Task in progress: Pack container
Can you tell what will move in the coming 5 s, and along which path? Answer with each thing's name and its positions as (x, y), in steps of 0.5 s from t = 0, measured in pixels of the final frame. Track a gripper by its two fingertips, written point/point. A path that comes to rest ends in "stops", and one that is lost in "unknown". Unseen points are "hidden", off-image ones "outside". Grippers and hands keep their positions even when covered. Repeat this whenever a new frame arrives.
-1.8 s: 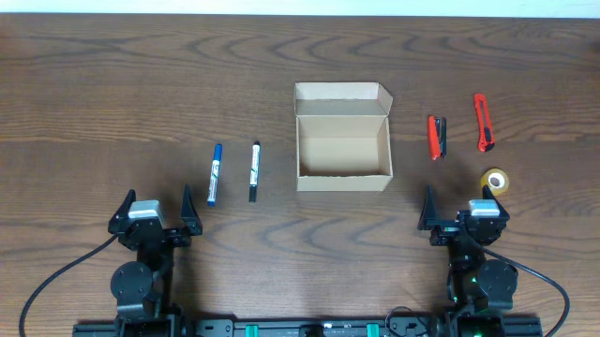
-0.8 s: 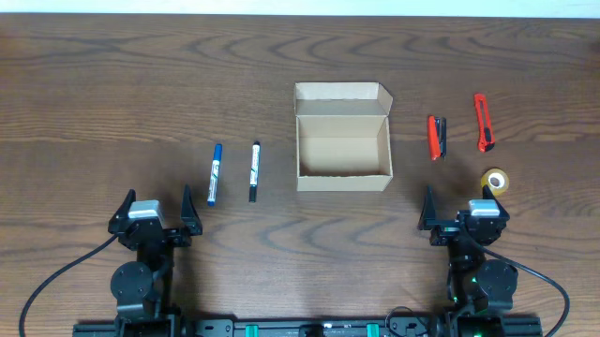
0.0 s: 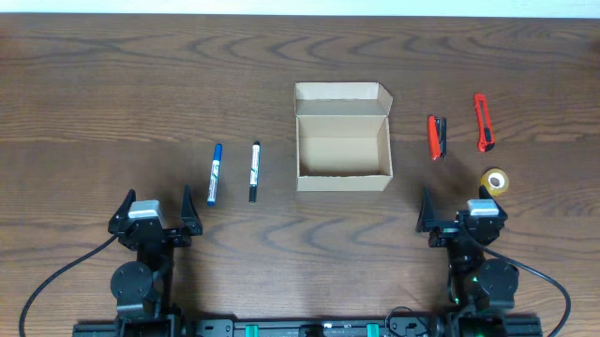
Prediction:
robot's right gripper: (427, 189)/(479, 187) (466, 165)/(525, 171) (451, 134)/(506, 134) (503, 145)/(556, 159) (475, 144)/(521, 154) (467, 142)/(510, 151) (451, 162)/(490, 170) (455, 172)/(496, 180) (460, 174)/(502, 182) (459, 172)/(501, 180) (458, 170)/(499, 177)

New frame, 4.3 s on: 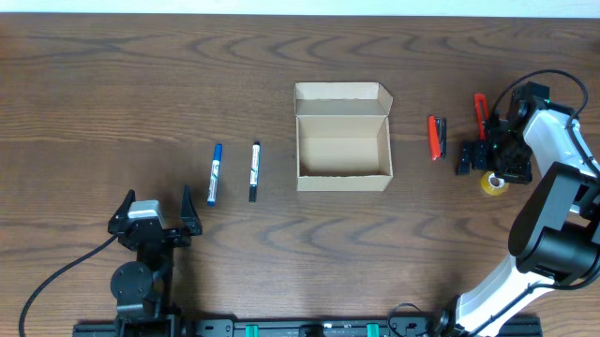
yellow tape roll: (495, 182) (495, 183) (495, 185) (484, 183) (482, 180) (485, 134) (396, 81) hidden hidden hidden hidden
robot's right gripper: (460, 172)/(502, 179) (458, 171)/(500, 178) (453, 179)/(494, 186) (468, 181)/(480, 184) (474, 181)/(474, 181) (482, 129)/(482, 129) (380, 87)/(380, 87) (335, 124)/(335, 124) (336, 155)/(336, 155) (334, 160)/(334, 160) (328, 162)/(337, 156)

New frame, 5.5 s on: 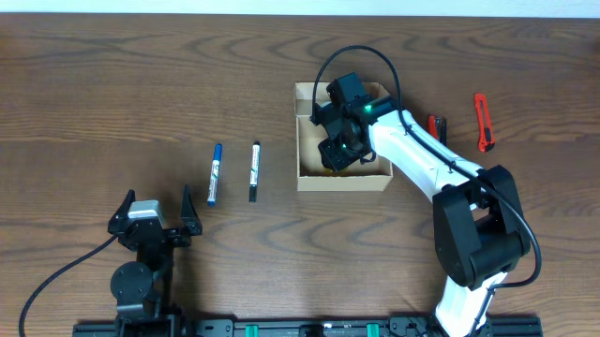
robot's right gripper: (326, 163)/(338, 155) (322, 149)/(343, 136) (381, 77)/(427, 61) (468, 56)/(519, 52) (445, 91)/(486, 89) (426, 136)/(463, 135) (425, 134)/(460, 133) (422, 135)/(457, 134) (422, 133)/(454, 133) (424, 136)/(447, 137) (435, 135)/(436, 135)

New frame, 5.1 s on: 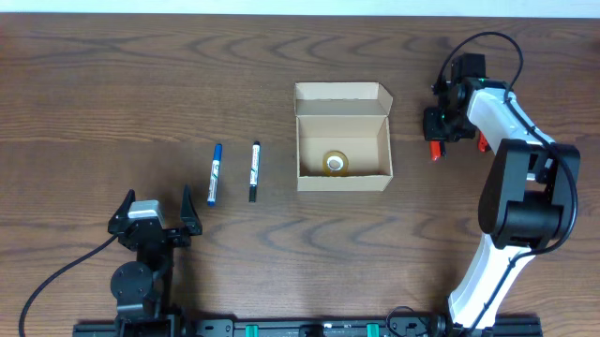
red and black stapler: (437, 138) (425, 95) (382, 73) (347, 115) (346, 147) (349, 157) (353, 160) (360, 161) stops
robot's right gripper: (434, 135)/(435, 135) (436, 79)/(438, 79) (362, 66)/(363, 65) (338, 117)/(339, 116) (340, 145)/(341, 144) (341, 158)/(343, 156) (336, 161)/(349, 152) (335, 135)/(351, 124) (428, 43)/(472, 31) (536, 53)/(576, 57) (493, 88)/(521, 92)

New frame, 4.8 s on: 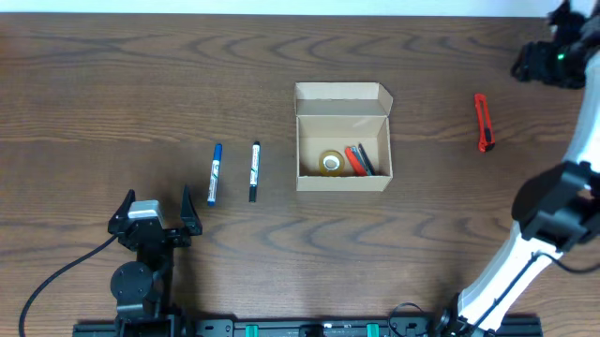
red utility knife: (484, 123) (484, 123) (484, 123) (484, 123) (484, 123) (484, 123) (480, 123) (479, 123) (479, 119) (483, 78) (439, 30)
robot's right gripper: (513, 72)/(544, 77) (482, 94)/(509, 96) (479, 112)/(505, 113) (478, 119)/(503, 120) (478, 113)/(502, 113) (470, 124)/(491, 124) (478, 124)/(483, 124) (480, 124)/(481, 124) (479, 123)/(480, 123) (487, 82)/(487, 82) (437, 20)/(438, 19)

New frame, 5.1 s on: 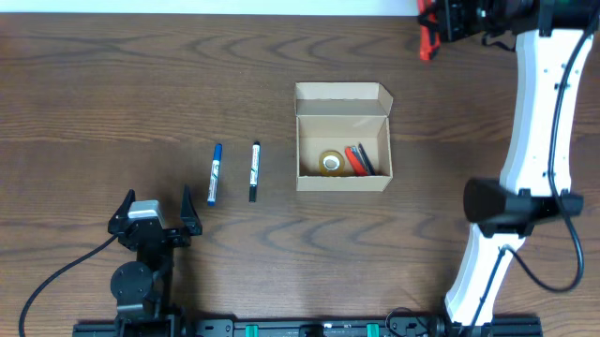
red utility knife: (427, 21) (378, 43) (346, 98) (347, 117) (349, 136) (349, 152) (345, 154) stops
robot's right gripper: (424, 14)/(425, 14) (380, 46)/(381, 46) (348, 98)/(348, 97) (352, 135)/(352, 135) (353, 154)/(353, 154) (349, 160)/(357, 155) (348, 158)/(360, 151) (345, 124)/(363, 110) (439, 36)/(503, 22) (579, 54)/outside (557, 72)/outside

